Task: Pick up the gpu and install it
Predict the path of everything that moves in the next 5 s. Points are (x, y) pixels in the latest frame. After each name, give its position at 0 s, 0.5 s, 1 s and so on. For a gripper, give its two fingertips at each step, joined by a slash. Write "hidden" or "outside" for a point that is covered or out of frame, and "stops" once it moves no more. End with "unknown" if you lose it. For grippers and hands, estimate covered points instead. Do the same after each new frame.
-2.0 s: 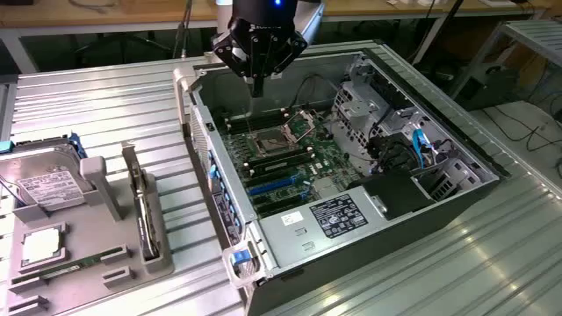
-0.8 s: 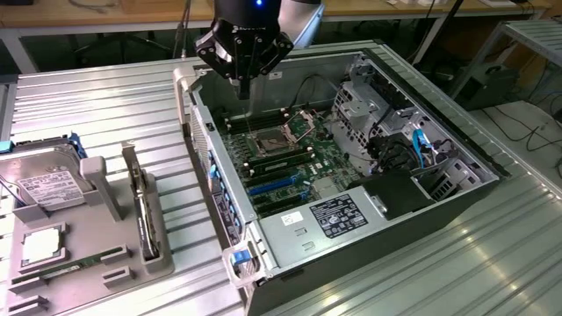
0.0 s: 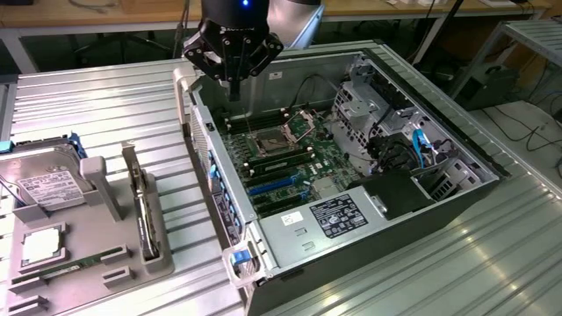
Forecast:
gripper: (234, 97)/(234, 97) (230, 97)/(230, 97) (226, 98)/(226, 98) (220, 99)/(219, 99) (214, 100)/(214, 100) (210, 101)/(210, 101) (210, 101)/(209, 101) (205, 102)/(204, 102) (193, 104)/(193, 104) (192, 112)/(191, 112) (187, 121)/(187, 121)

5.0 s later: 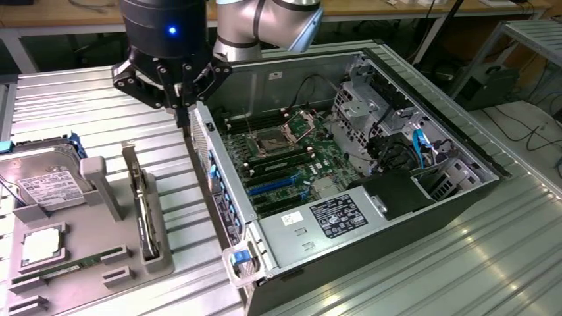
gripper: (187, 121)/(187, 121) (168, 125)/(168, 125) (156, 129)/(156, 129) (146, 137)/(146, 137) (140, 143)/(140, 143) (138, 146)/(137, 146) (131, 148)/(130, 148) (126, 156)/(125, 156) (127, 161)/(126, 161) stops

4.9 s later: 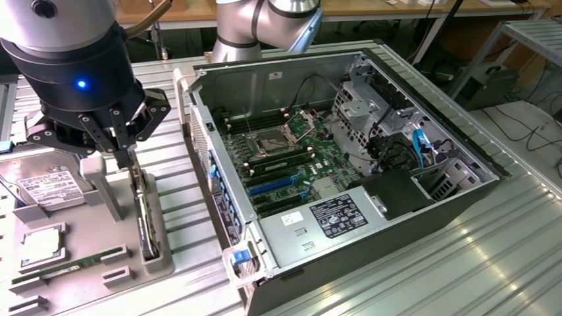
gripper: (126, 162)/(126, 162) (126, 162)/(126, 162) (126, 162)/(126, 162) (143, 156)/(107, 167) (150, 159)/(100, 174) (151, 164)/(102, 177) (152, 169)/(104, 182) (154, 174)/(107, 186) (155, 178)/(109, 190) (149, 182)/(104, 195) (150, 185)/(104, 198)

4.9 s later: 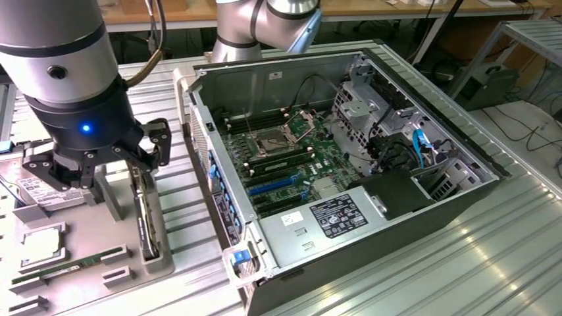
gripper: (149, 184)/(104, 197) (151, 190)/(106, 202) (152, 192)/(107, 205) (153, 195)/(109, 208) (153, 199)/(111, 211) (155, 202)/(113, 215) (154, 198)/(113, 210) (156, 203)/(116, 215) (157, 207)/(118, 219) (158, 209)/(119, 221) (158, 211)/(120, 223)

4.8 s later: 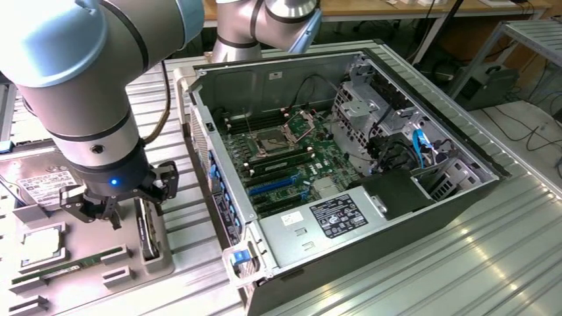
gripper: (158, 211)/(120, 223) (158, 211)/(120, 223) (159, 212)/(120, 224) (161, 213)/(123, 225) (164, 214)/(126, 225) (160, 215)/(131, 225) (159, 216)/(132, 225) (157, 217)/(135, 224) (153, 218)/(139, 223) stops

